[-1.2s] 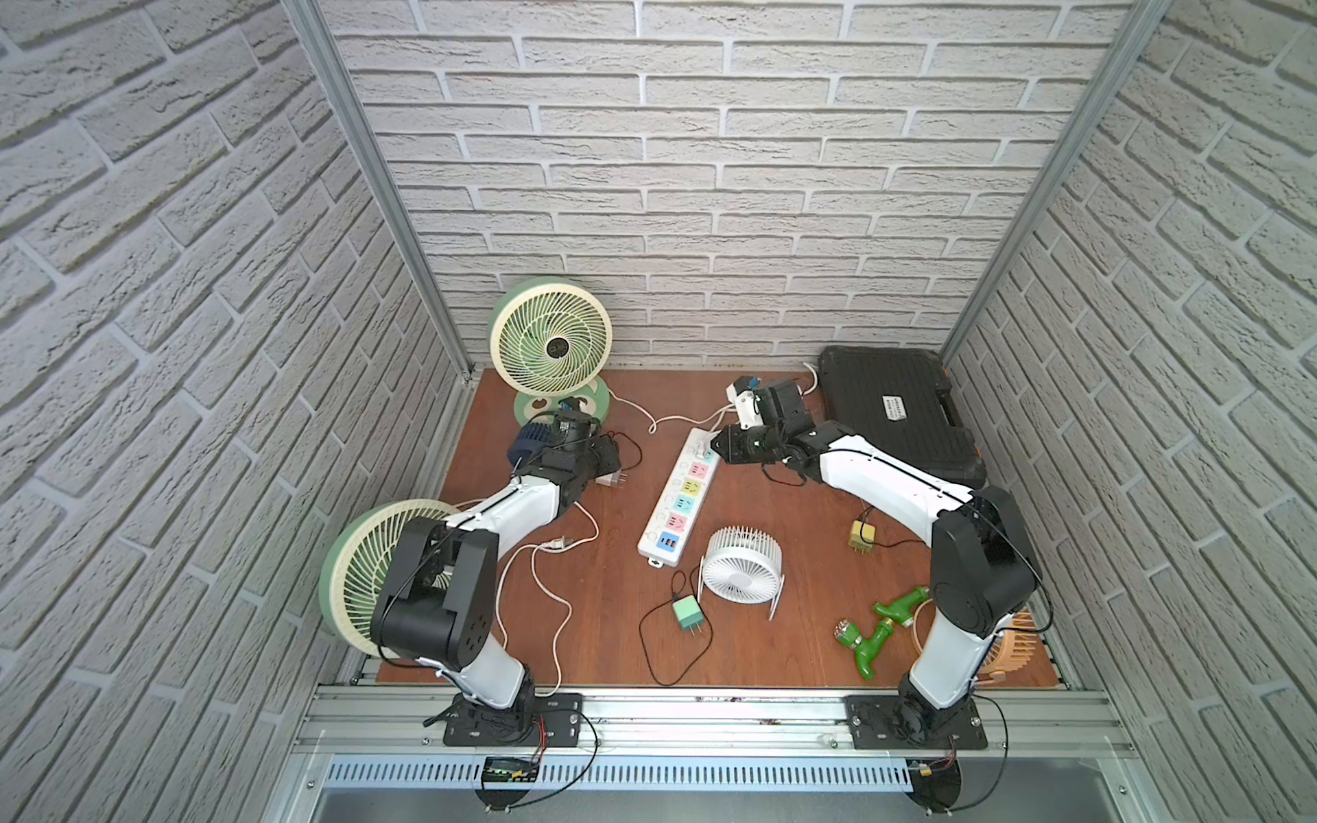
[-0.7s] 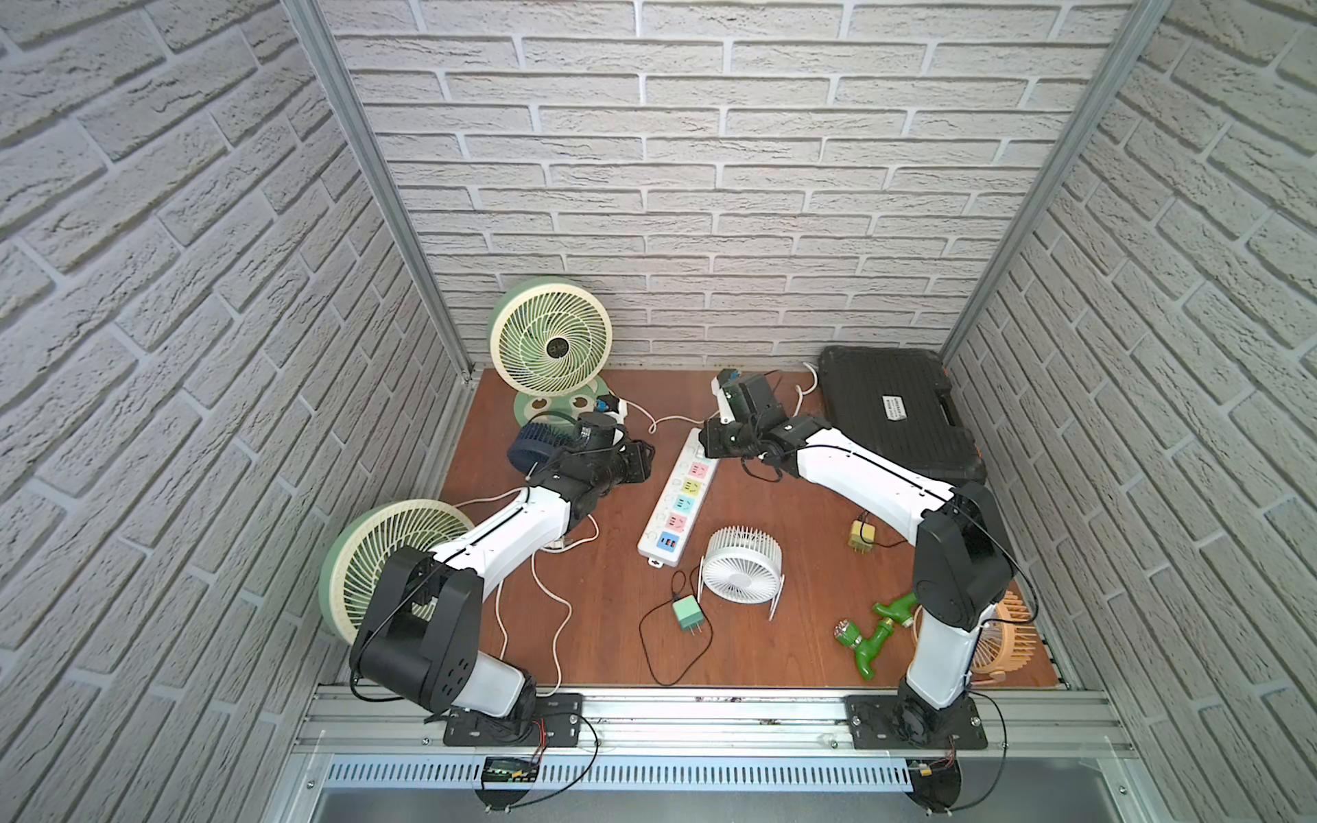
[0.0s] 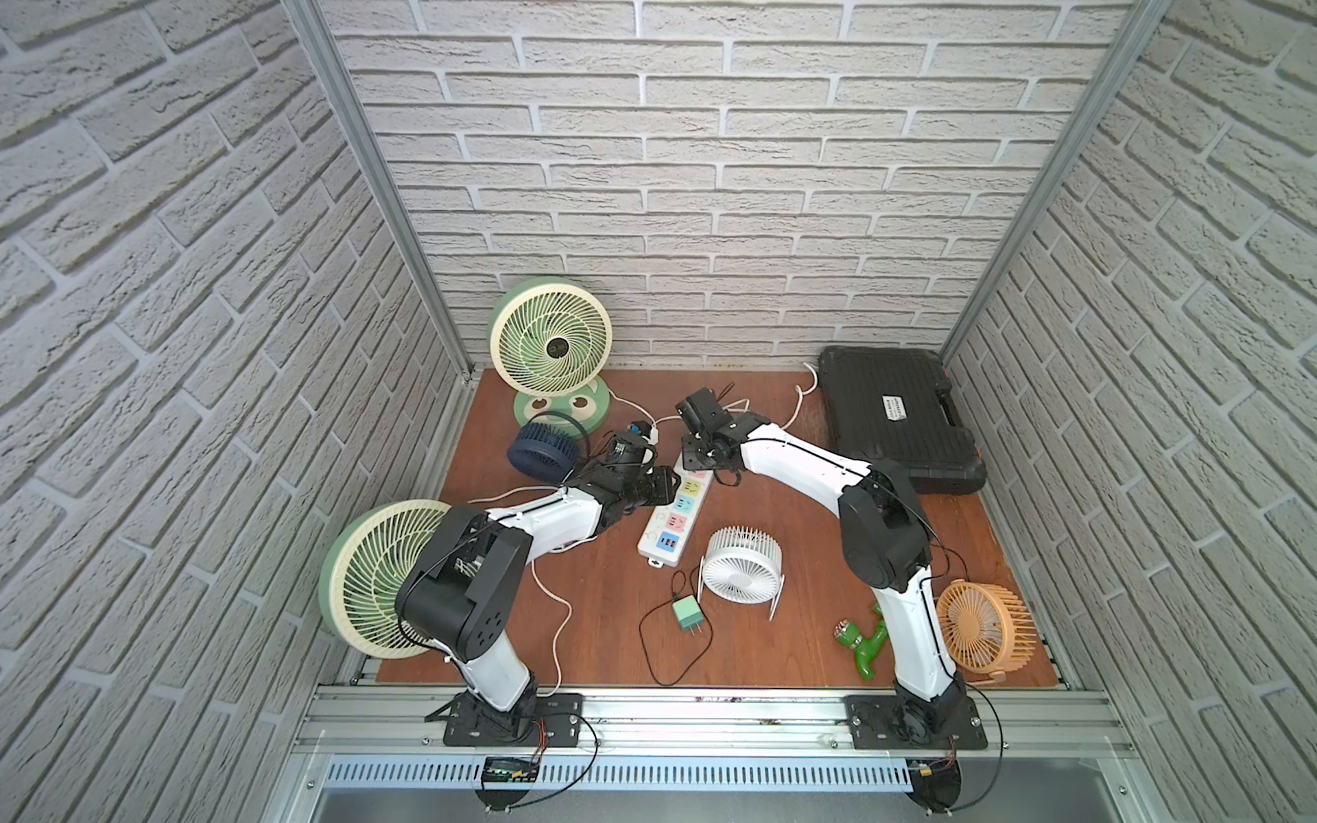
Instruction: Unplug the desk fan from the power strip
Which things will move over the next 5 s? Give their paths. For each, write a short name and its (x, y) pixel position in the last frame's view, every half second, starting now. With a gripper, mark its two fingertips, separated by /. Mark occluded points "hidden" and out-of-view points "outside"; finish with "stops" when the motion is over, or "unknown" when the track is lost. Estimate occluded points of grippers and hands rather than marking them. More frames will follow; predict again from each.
robot's left gripper: (663, 484)/(681, 481) (666, 490)/(683, 486) (670, 492)/(687, 488) (684, 492)/(693, 490) (697, 487)/(698, 487) (698, 485)/(699, 485) (697, 484)/(698, 484) (693, 481)/(694, 481) (690, 484)/(690, 484) (669, 461)/(670, 461) (608, 486)/(609, 486)
robot's right gripper: (692, 454)/(709, 454) (694, 444)/(709, 445) (698, 448)/(705, 448) (700, 448)/(707, 448) (700, 448)/(707, 449) (697, 448)/(704, 449) (697, 447)/(704, 448) (697, 445)/(704, 445) (687, 436)/(693, 435) (663, 398)/(669, 399) (651, 405)/(657, 406)

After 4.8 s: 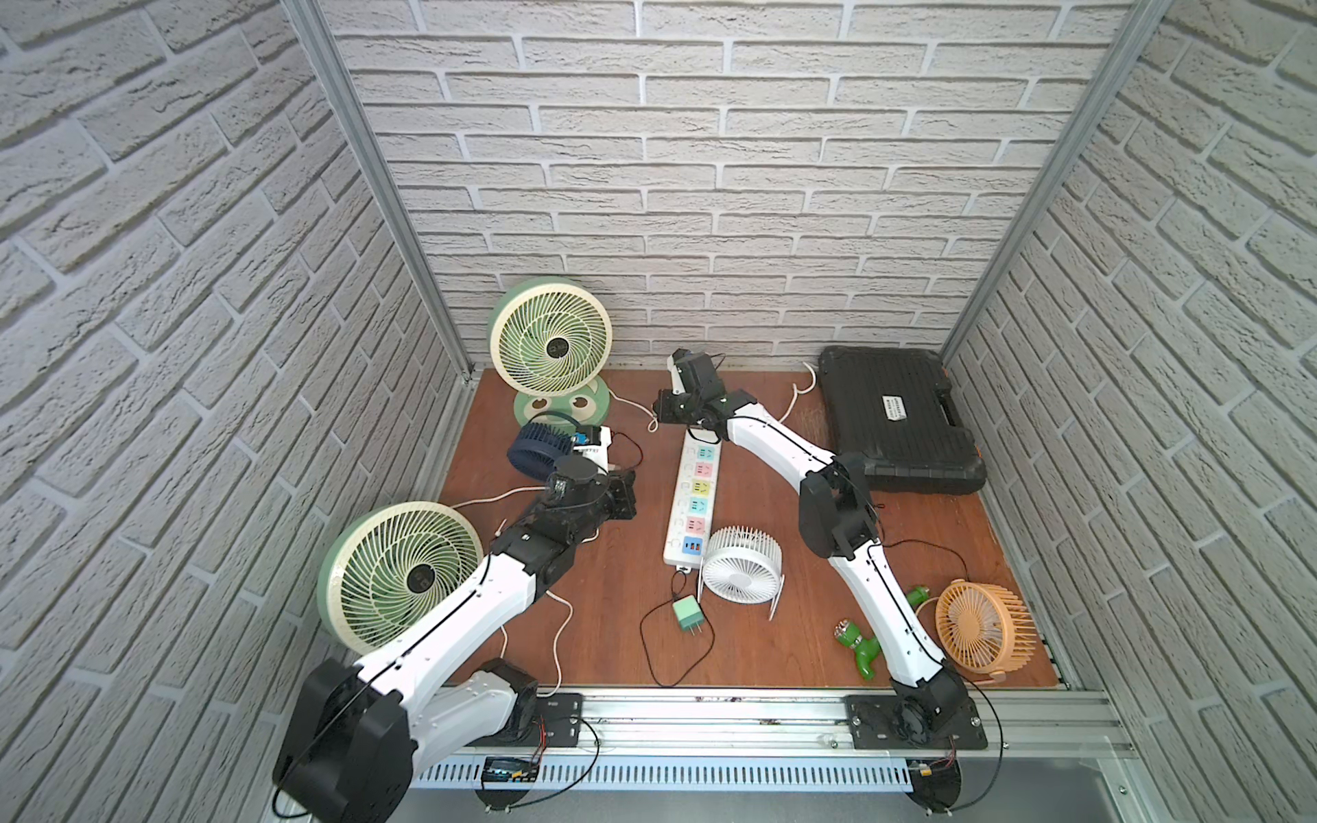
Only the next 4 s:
robot's left gripper: (631, 475)/(632, 475) (575, 504)/(576, 504) (576, 512)/(577, 512) (585, 486)/(587, 486) (572, 472)/(577, 471) (551, 466)/(565, 463) (526, 471)/(572, 466) (530, 476)/(576, 478) (534, 476)/(580, 480)
robot's right gripper: (655, 405)/(660, 406) (650, 403)/(655, 404) (643, 406)/(659, 409) (660, 388)/(682, 393) (715, 391)/(740, 397) (768, 413)/(801, 417) (813, 456)/(857, 458) (826, 466)/(872, 463) (827, 475)/(872, 470)

